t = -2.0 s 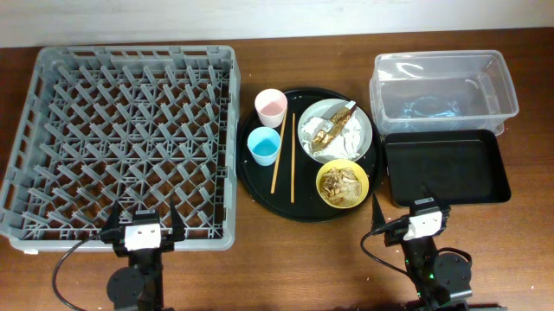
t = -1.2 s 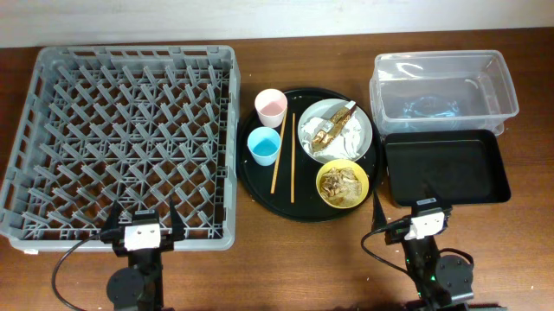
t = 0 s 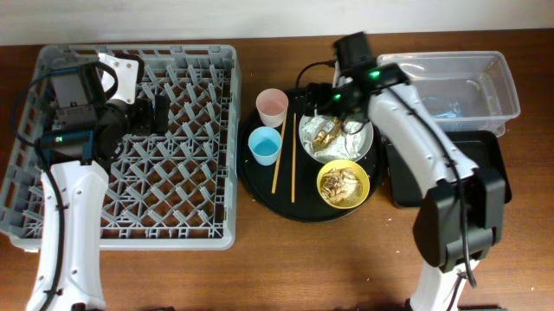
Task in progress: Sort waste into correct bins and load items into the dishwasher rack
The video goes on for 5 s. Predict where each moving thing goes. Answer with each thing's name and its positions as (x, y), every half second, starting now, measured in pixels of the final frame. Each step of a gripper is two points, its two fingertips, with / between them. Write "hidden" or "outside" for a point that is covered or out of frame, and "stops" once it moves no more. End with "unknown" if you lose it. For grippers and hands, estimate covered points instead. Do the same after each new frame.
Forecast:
yellow bowl: (343, 184) (343, 184) (343, 184) (343, 184) (343, 184) (357, 173) (390, 151) (415, 153) (425, 148) (401, 152) (355, 174)
gold-brown wrapper: (333, 127) (333, 129) (430, 69) (409, 96) (409, 96) (409, 96) hidden (409, 96) stops
crumpled white napkin: (332, 136) (332, 139) (430, 73) (412, 101) (412, 101) (412, 101) hidden (412, 101) stops
food scraps (shells and rice): (340, 185) (340, 185) (340, 185) (340, 185) (340, 185) (356, 174) (393, 158) (423, 178) stops
robot's right gripper: (308, 105)/(346, 110) (330, 130)/(338, 133) (435, 57)/(436, 57) (407, 68)/(435, 82) (305, 159)/(326, 158) (317, 188)/(318, 188) (382, 136)/(382, 136) (418, 150)/(418, 150) (434, 145)/(434, 145) (386, 146)/(386, 146) (313, 193)/(323, 192)

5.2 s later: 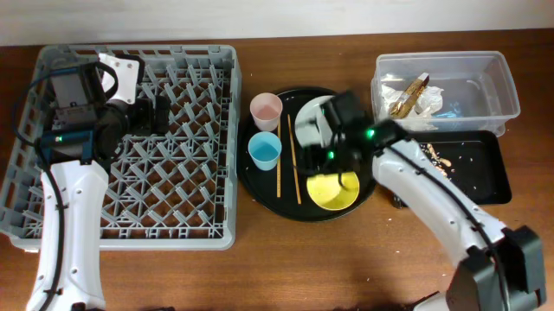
blue cup: (265, 150) (265, 150) (266, 147) (267, 143) (251, 119) (233, 91) (212, 87) (190, 146) (202, 192) (207, 197) (207, 197)
pink cup: (266, 111) (266, 111) (266, 111) (266, 111) (266, 111) (266, 111) (266, 111) (266, 111) (266, 111) (266, 111) (273, 99)
robot's left gripper: (120, 100)/(167, 105) (203, 101)/(244, 106) (216, 115)/(247, 113) (197, 112)/(230, 102) (249, 84)/(246, 87) (256, 88)/(255, 91) (232, 81)/(233, 82) (176, 155)/(204, 153) (183, 195)/(213, 193) (177, 125)/(220, 118) (155, 120)/(198, 108)
robot's right gripper: (302, 173)/(325, 170) (339, 117)/(366, 122) (296, 128)/(312, 130) (277, 151)/(277, 151) (280, 77)/(280, 77) (257, 76)/(259, 75) (261, 83)/(266, 83) (310, 109)/(330, 113) (312, 111)/(332, 116) (277, 90)/(295, 92) (283, 112)/(283, 112)

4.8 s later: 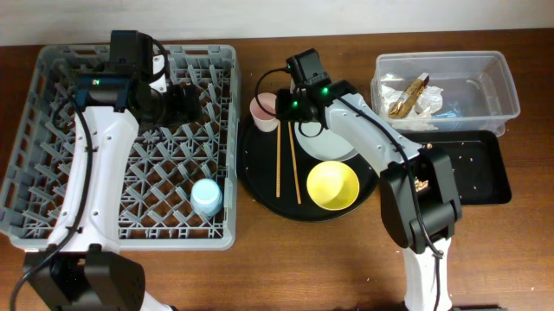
pink cup: (266, 111) (282, 86) (255, 87) (228, 89) (206, 99) (203, 142) (205, 149) stops
yellow bowl: (333, 185) (333, 185) (333, 185) (333, 185) (333, 185) (333, 185) (333, 185) (333, 185) (278, 144) (208, 93) (138, 41)
robot's left gripper: (155, 122)/(198, 111) (191, 106)/(226, 97) (228, 82)/(229, 92) (228, 81)/(227, 89) (192, 109)/(216, 111) (192, 141)/(218, 146) (199, 94)/(232, 99) (286, 126)/(313, 134) (303, 184)/(317, 189) (269, 97)/(269, 97) (123, 40)/(123, 40)
robot's right gripper: (278, 108)/(286, 109) (299, 86)/(300, 86) (260, 69)/(260, 69) (233, 78)/(233, 78) (294, 95)/(323, 105) (308, 107)/(343, 114) (313, 115)/(343, 121) (378, 93)/(411, 105) (432, 84)/(471, 103) (434, 84)/(473, 103) (436, 87)/(476, 106)

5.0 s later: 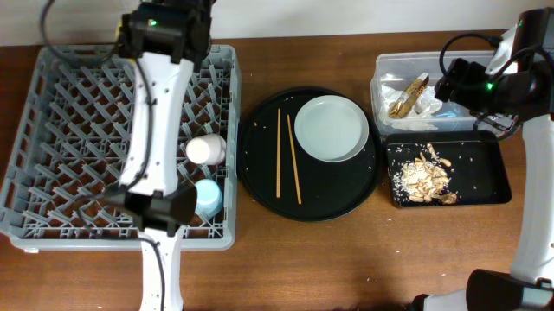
yellow bowl: (138, 41) (176, 49) (189, 63) (198, 76) (210, 88) stops
grey plate: (332, 129) (332, 129) (332, 129) (332, 129) (332, 129) (332, 129) (334, 131) (294, 86) (181, 69) (167, 76) (170, 79)
robot's left gripper: (123, 40)/(123, 40) (153, 44)/(153, 44) (176, 65)/(176, 65) (187, 83)/(193, 86) (207, 91)/(233, 99) (300, 111)/(321, 116) (300, 118)/(306, 120) (275, 85)/(275, 85) (95, 39)/(95, 39) (135, 61)/(135, 61) (201, 56)/(231, 61)
robot's right gripper: (436, 87)/(476, 106) (436, 89)/(476, 108) (433, 94)/(473, 113) (433, 95)/(473, 113) (433, 95)/(473, 113) (432, 95)/(472, 113) stops

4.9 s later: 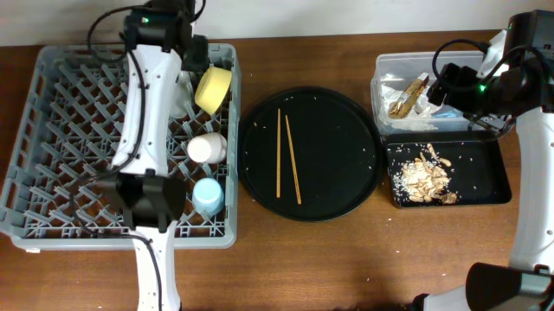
wooden chopstick: (279, 153) (279, 153) (276, 154) (234, 113) (209, 88) hidden (184, 167) stops
wooden chopstick: (293, 159) (293, 159) (293, 159) (317, 178) (331, 190) (331, 190) (331, 190) (322, 184) (261, 169) (201, 154) (177, 148)
robot's left gripper: (167, 58)/(198, 62) (272, 126)/(290, 130) (274, 155)/(283, 157) (280, 145)/(280, 145) (162, 126)/(162, 126) (182, 118)/(202, 123) (338, 174)/(346, 193) (340, 182)/(340, 182) (178, 90)/(178, 90) (170, 116)/(185, 116) (104, 63)/(163, 62)
robot's right gripper: (428, 93)/(467, 111) (428, 95)/(467, 113) (428, 95)/(467, 113) (428, 95)/(467, 113) (428, 94)/(467, 112) (427, 96)/(467, 113) (427, 99)/(466, 117) (426, 100)/(466, 117) (427, 99)/(466, 117) (428, 100)/(468, 117) (448, 112)/(502, 124)

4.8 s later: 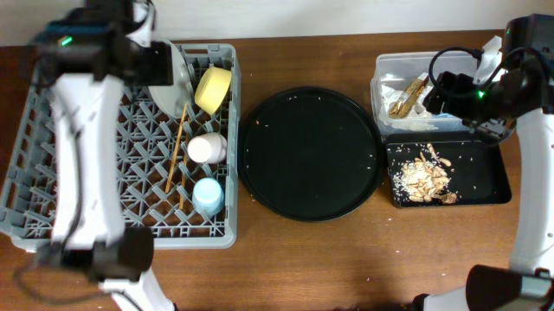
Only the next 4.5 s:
robot's left gripper: (135, 72)/(168, 71) (106, 66)/(164, 65) (106, 67)/(165, 65) (106, 67)/(165, 65) (106, 67)/(165, 65) (110, 64)/(167, 64) (107, 178)/(161, 172) (127, 201)/(176, 196) stops
robot's right gripper: (425, 102)/(464, 118) (470, 146)/(536, 156) (436, 142)/(492, 147) (389, 186)/(434, 182) stops

